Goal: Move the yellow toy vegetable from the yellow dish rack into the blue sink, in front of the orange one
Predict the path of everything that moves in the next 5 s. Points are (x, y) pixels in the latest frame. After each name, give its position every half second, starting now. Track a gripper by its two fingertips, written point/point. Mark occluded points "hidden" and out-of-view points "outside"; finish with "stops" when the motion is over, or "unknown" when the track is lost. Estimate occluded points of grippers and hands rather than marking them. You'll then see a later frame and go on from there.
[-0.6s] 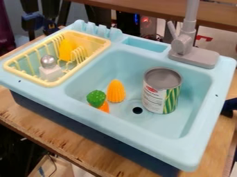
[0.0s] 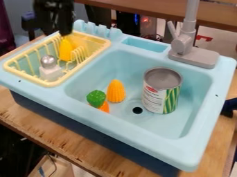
yellow toy corn: (67, 50) (67, 50) (67, 50) (67, 50) (67, 48) (64, 37) (65, 22) (82, 42) (100, 62) (119, 84) (123, 99)
black robot gripper: (47, 34)/(65, 35) (51, 38)/(70, 40) (55, 41)/(74, 44) (58, 45)/(77, 48) (58, 43)/(72, 45) (54, 30)/(65, 31) (55, 14)/(67, 14) (72, 34)/(82, 35) (89, 54)/(98, 57) (110, 77)/(117, 80) (116, 90)/(120, 93)

